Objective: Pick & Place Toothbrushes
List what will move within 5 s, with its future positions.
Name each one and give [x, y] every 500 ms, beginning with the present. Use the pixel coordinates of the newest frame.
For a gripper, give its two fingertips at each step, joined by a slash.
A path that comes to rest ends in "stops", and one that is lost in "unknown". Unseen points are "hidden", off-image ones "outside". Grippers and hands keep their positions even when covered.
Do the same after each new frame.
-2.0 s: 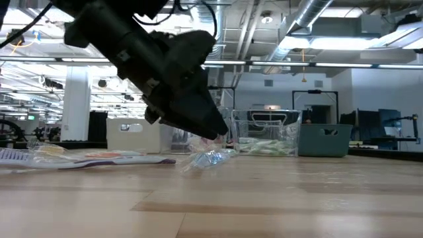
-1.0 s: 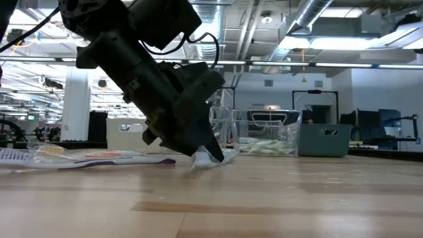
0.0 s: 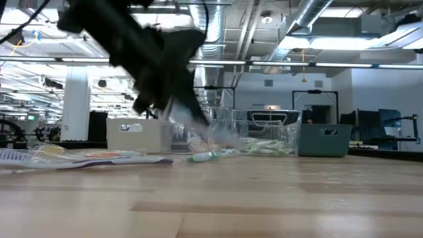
blue and white wrapped toothbrush: [204, 130] [205, 60] hidden hidden hidden hidden hidden hidden [259, 26] [295, 83] [310, 117]
robot's left gripper: [205, 129]/[205, 129] [206, 56]/[206, 56] outside outside outside outside outside outside outside outside outside
robot's right gripper: outside outside outside outside outside outside outside outside [253, 9]/[254, 11] [297, 72]/[298, 73] [304, 112]/[305, 113]

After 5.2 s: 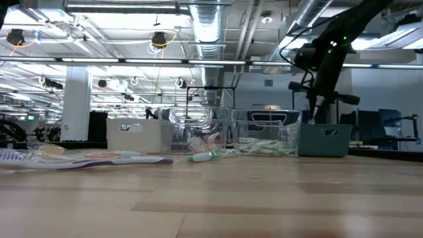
robot's left gripper: outside outside outside outside outside outside outside outside outside [124, 3]/outside [127, 129]/[117, 130]
robot's right gripper: [310, 121]/[310, 121] [317, 125]/[317, 125] [307, 142]/[308, 142] [305, 140]/[313, 142] [293, 106]/[307, 113] [270, 27]/[276, 40] outside/[253, 2] outside outside outside outside

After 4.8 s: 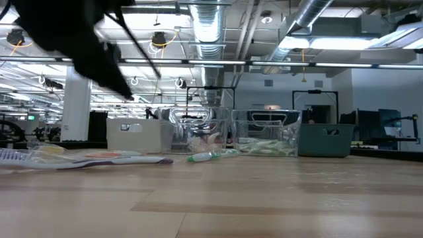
purple and white wrapped toothbrush: [82, 161] [82, 161] [92, 136] [110, 114] [129, 107] [139, 112] [137, 128] hidden hidden hidden hidden
robot's left gripper: [130, 91]/[116, 76] [113, 156]/[104, 163] [111, 164]/[111, 165] [157, 35]/[157, 35] [159, 66]/[159, 66] [155, 114]/[155, 114] [149, 128]/[150, 128] [145, 129]/[150, 129] [146, 110]/[158, 108] [154, 80]/[163, 70] [98, 127]/[103, 123]

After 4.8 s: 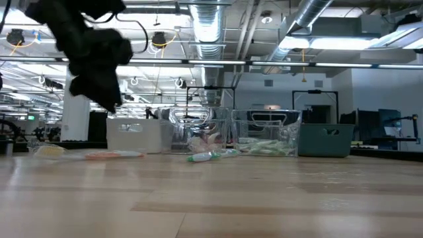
orange and white wrapped toothbrush: [89, 155] [92, 155] [104, 154] [108, 154] [112, 153] [115, 109] hidden hidden hidden hidden hidden
robot's left gripper: [116, 111]/[122, 104] [90, 153]/[95, 154] [106, 143]/[111, 142] [112, 135]/[118, 134] [114, 167]/[120, 169] [128, 124]/[128, 123] outside outside outside outside outside

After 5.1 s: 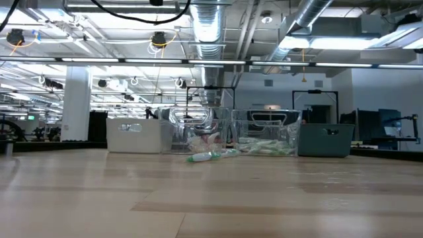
orange and white wrapped toothbrush: hidden hidden hidden hidden [210, 21] [206, 54] [202, 88] [208, 111] [213, 119] [213, 136] [211, 140]
robot's right gripper: outside outside outside outside outside [221, 39]/[222, 40] [192, 80]/[193, 81] [206, 105]/[207, 106] [216, 116]/[218, 117] [215, 132]/[216, 132] [210, 128]/[219, 130]

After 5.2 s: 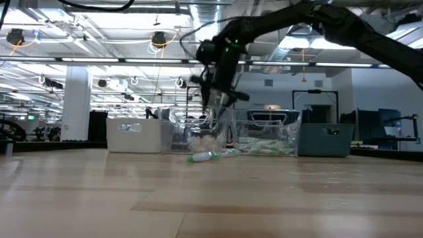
green and white wrapped toothbrush: [212, 155] [212, 155] [212, 155] [212, 155] [212, 155] [211, 156] [222, 156] [225, 156] [225, 156] [221, 129] [216, 102]
robot's left gripper: outside outside outside [178, 75]/[182, 68] [202, 125]/[209, 125] [201, 153]/[208, 154] [206, 133]/[213, 132] [210, 132]/[217, 130] [216, 148]/[224, 147] [223, 163]/[230, 163] [212, 163]/[213, 163]
robot's right gripper: [204, 115]/[217, 119] [195, 42]/[207, 54] outside outside outside outside outside outside outside outside outside

